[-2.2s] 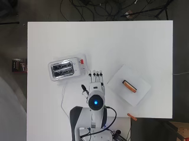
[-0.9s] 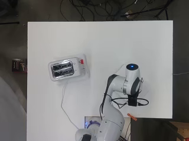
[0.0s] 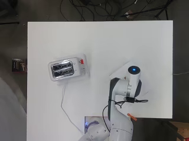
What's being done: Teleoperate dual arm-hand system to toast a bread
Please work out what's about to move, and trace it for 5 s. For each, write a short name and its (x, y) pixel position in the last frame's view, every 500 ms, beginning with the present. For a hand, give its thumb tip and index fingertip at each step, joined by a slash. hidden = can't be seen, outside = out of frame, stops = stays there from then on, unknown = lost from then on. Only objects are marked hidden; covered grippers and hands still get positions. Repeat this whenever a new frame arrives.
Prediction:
bread slice with orange crust: (130, 83) (108, 78) (85, 73) (63, 68) hidden hidden hidden hidden hidden hidden hidden
five-fingered robot hand: (127, 85)/(132, 79) (105, 80)/(109, 74) (83, 76)/(85, 68) (61, 71)/(62, 63) (61, 70)/(62, 62) (60, 70)/(62, 61) (61, 70)/(62, 61) (61, 70)/(63, 61) (62, 70)/(64, 61) (61, 71)/(64, 61) (59, 71)/(63, 60)

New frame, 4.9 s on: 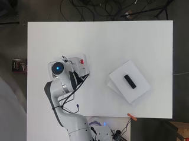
bread slice with orange crust: hidden hidden (63, 66) (63, 66) (63, 66) (63, 66) (63, 67) (60, 68) (56, 70) (54, 72) (54, 72)
white two-slot toaster: (66, 69) (66, 69) (66, 69) (66, 69) (66, 69) (66, 69) (66, 69) (64, 70) (59, 73) (57, 74) (57, 74)
five-fingered robot hand: (59, 72)/(62, 61) (57, 68)/(64, 55) (76, 62)/(82, 49) (82, 62)/(88, 48) (84, 62)/(89, 51) (85, 62)/(90, 52) (84, 62)/(89, 50) (81, 63)/(84, 51) (76, 66)/(79, 54) (74, 67)/(77, 55) (75, 67)/(79, 54)

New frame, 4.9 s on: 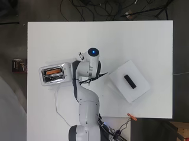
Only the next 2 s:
five-fingered robot hand: (75, 66)/(80, 54) (74, 67)/(78, 55) (73, 65)/(77, 54) (72, 62)/(77, 52) (71, 59)/(78, 49)

